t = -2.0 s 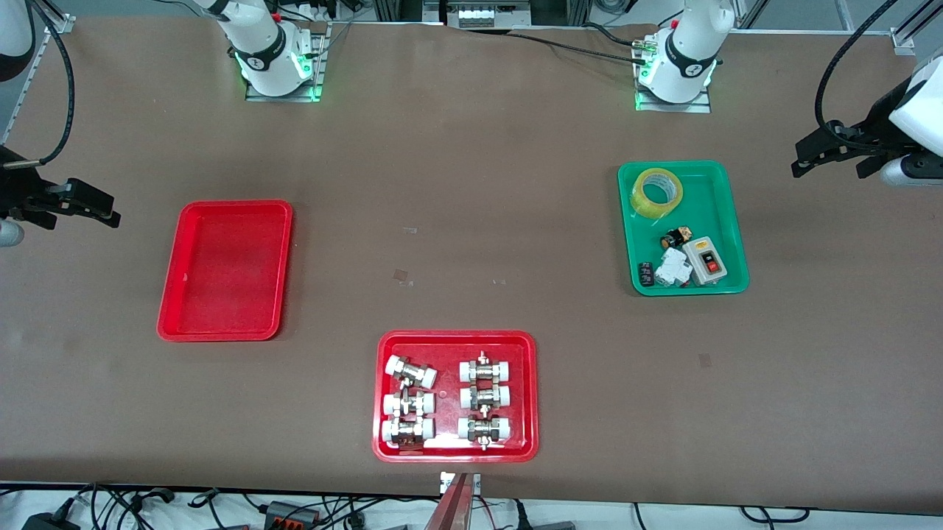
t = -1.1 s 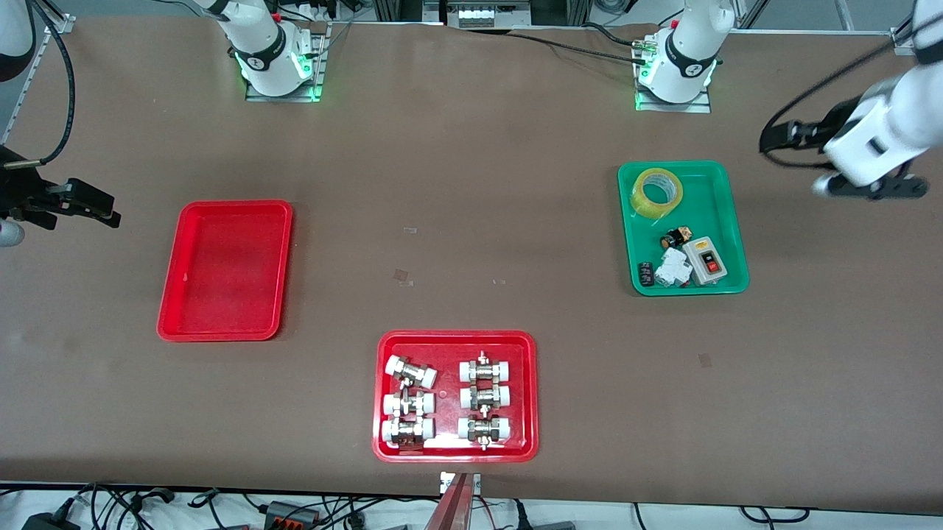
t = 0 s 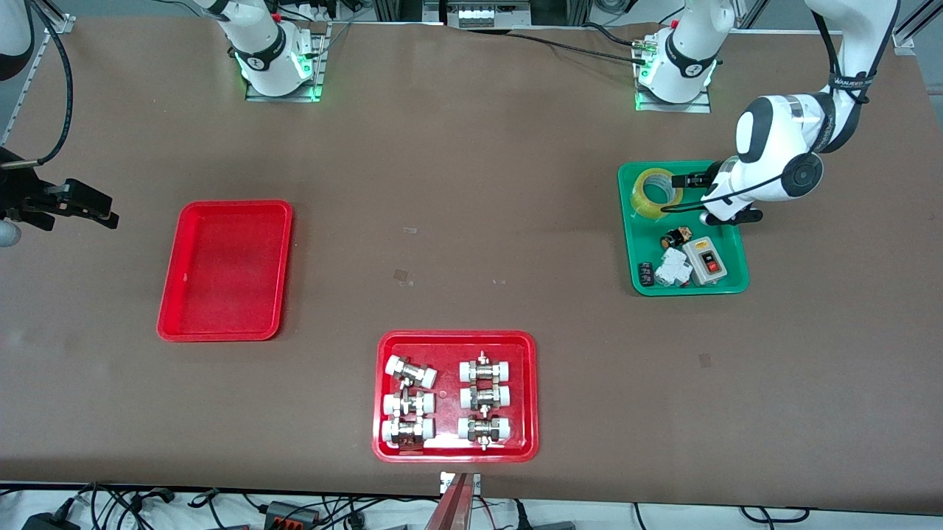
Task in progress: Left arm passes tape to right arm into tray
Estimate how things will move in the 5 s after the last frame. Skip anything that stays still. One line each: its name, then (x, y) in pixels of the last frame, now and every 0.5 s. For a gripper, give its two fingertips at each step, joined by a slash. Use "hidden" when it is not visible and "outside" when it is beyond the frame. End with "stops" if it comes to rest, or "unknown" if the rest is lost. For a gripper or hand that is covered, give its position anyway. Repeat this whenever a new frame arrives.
yellow tape roll: (656, 193) (656, 193) (657, 192) (662, 198) (628, 188) (523, 151) (462, 128) (461, 137) (464, 140) stops
robot's left gripper: (675, 182)/(710, 178) (664, 182)/(696, 176) (668, 183)/(677, 180) (674, 191)/(682, 189) (661, 190)/(670, 190) (534, 139)/(544, 142) (485, 132)/(495, 137) (484, 138)/(494, 142) stops
robot's right gripper: (53, 225)/(113, 223) (54, 224)/(112, 224) (58, 221)/(117, 222) (58, 221)/(117, 222) (90, 232)/(146, 231) (190, 240)/(238, 230) (342, 214)/(380, 191) (408, 165)/(449, 137) (420, 160)/(462, 135) (427, 156)/(468, 131) (429, 156)/(468, 133)

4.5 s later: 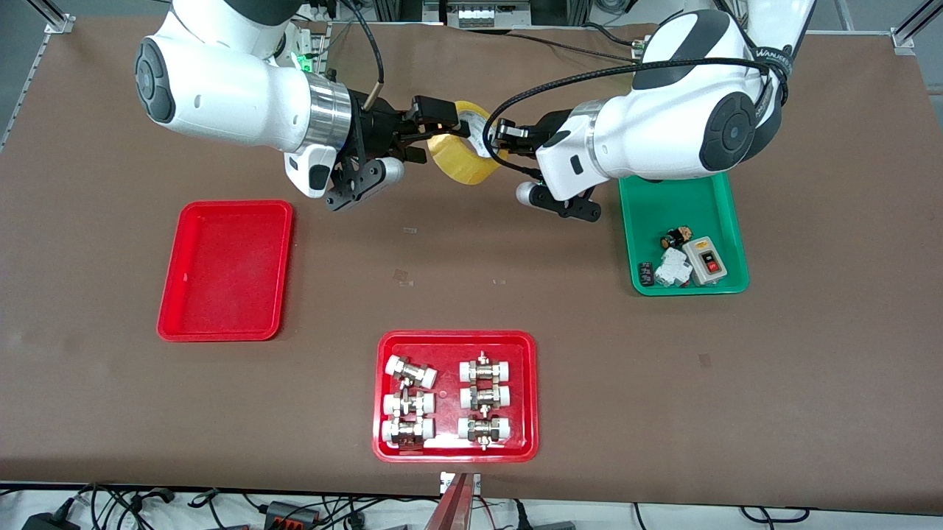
yellow tape roll: (467, 143) (467, 143) (467, 144) (446, 158) (349, 221) (252, 285) (235, 286) (235, 271) (230, 267) (224, 272) (222, 277)
robot's left gripper: (489, 143)/(500, 146) (489, 142)/(500, 146) (490, 143)/(500, 147) (497, 140)/(522, 148) (613, 147)/(661, 155) (700, 159)/(757, 174) (783, 183)/(843, 195) (790, 170)/(851, 172) (777, 162)/(837, 161) (786, 165)/(847, 163) (797, 167)/(860, 166)
robot's right gripper: (427, 156)/(468, 131) (430, 156)/(468, 133) (442, 152)/(465, 138) (440, 154)/(464, 141) (386, 223)/(406, 218) (223, 284)/(231, 290) (219, 279)/(225, 282) (218, 261)/(222, 264) (216, 258)/(221, 261) (215, 260)/(223, 261) (186, 272)/(212, 265)

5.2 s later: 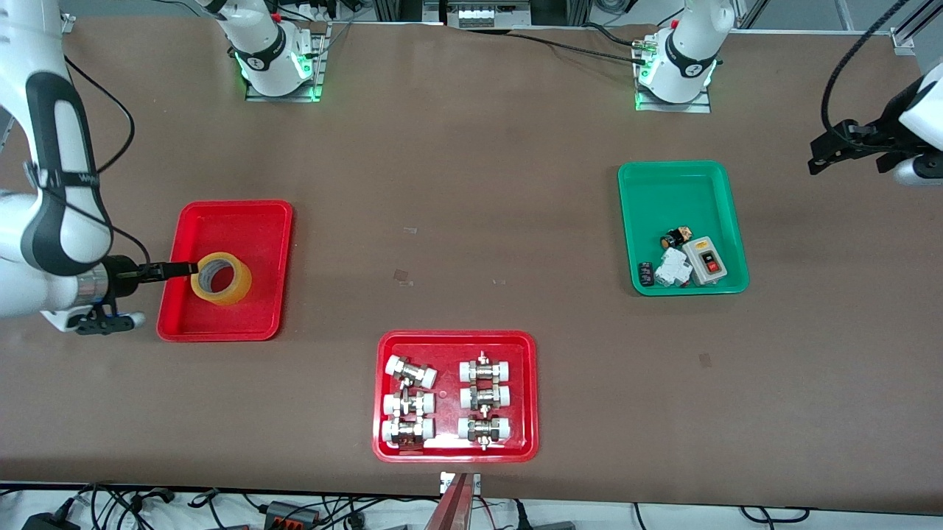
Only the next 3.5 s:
robot's right gripper: (159, 272)/(194, 268) (91, 266)/(140, 269) (55, 260)/(110, 262) (28, 258)/(90, 262) (29, 245)/(90, 248) (44, 226)/(104, 229) (51, 205)/(110, 206) (54, 192)/(113, 193)

